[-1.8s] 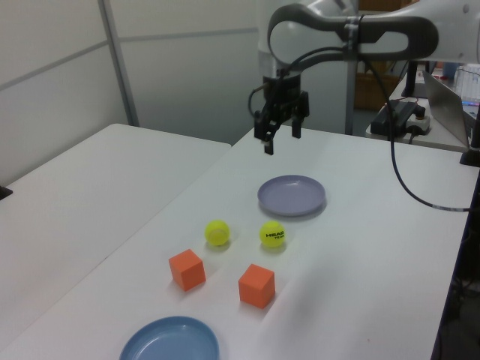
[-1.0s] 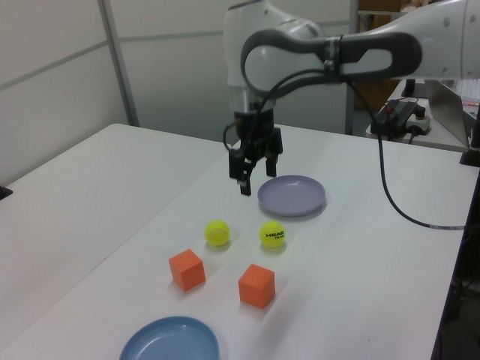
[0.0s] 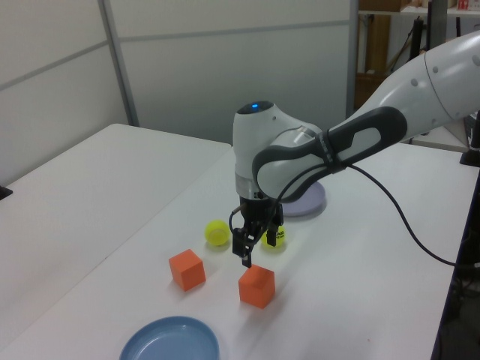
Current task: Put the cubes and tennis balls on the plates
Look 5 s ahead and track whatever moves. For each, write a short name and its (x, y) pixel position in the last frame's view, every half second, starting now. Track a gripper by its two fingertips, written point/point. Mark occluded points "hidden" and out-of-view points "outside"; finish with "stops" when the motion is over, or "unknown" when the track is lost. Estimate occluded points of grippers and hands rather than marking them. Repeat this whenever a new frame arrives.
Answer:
orange cube: (257, 286) (257, 286) (257, 286) (255, 287) (222, 277) (182, 301) (179, 340) stops
gripper: (271, 245)/(248, 265) (274, 256)/(252, 277) (275, 267)/(253, 289) (269, 283)/(253, 300) (240, 273)/(225, 288) (194, 294)/(179, 313) (191, 332)/(177, 355) (184, 325)/(159, 354) (180, 270)/(146, 287) (200, 240)/(166, 250) (205, 251)/(172, 262)

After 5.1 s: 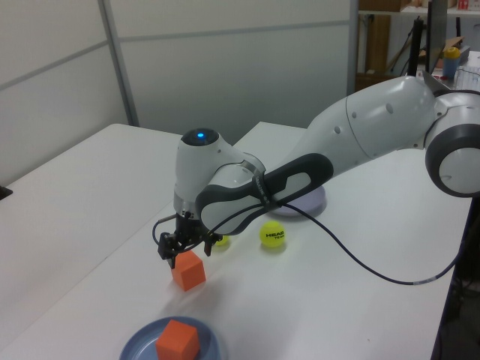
orange cube: (187, 270) (187, 270) (182, 266) (170, 264) (169, 291) (176, 315) (180, 319) stops
gripper: (206, 254)/(173, 265) (207, 260)/(175, 272) (200, 266)/(177, 275) (181, 246)/(160, 255) (178, 282)/(156, 297) (186, 307)/(165, 325) (190, 308)/(166, 328) (192, 296)/(159, 323) (202, 231)/(167, 244) (248, 194)/(219, 204) (276, 210)/(250, 222)

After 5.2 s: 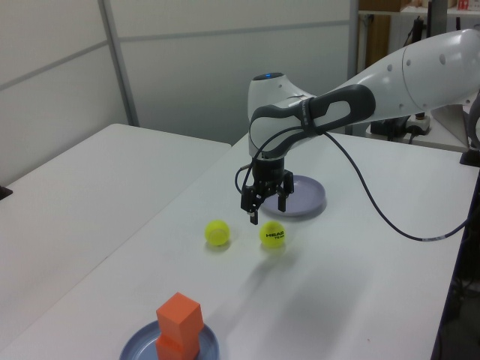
yellow tennis ball with black logo: (272, 234) (272, 234) (273, 234) (274, 233) (279, 218) (284, 192) (282, 194) (280, 197) stops
gripper: (282, 211)/(256, 223) (288, 217)/(263, 230) (290, 220)/(266, 232) (286, 229)/(266, 241) (280, 223)/(263, 232) (296, 183)/(278, 190) (290, 196)/(273, 204) (290, 191)/(269, 201) (264, 176)/(240, 185) (233, 207)/(208, 216) (232, 216)/(206, 226)

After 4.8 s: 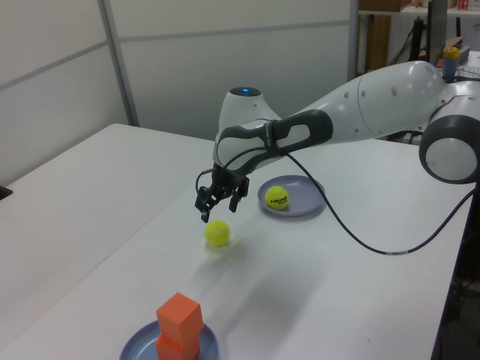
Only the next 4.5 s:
plain yellow tennis ball: (217, 232) (217, 232) (217, 232) (223, 200) (259, 157) (283, 167) (286, 178) (283, 184) stops
gripper: (233, 211)/(207, 221) (231, 223)/(206, 234) (229, 230)/(209, 239) (224, 217)/(205, 224) (271, 149)/(251, 152) (297, 170)/(278, 174) (298, 173)/(278, 178) (297, 162)/(271, 167) (289, 136)/(261, 142) (280, 128)/(251, 139)

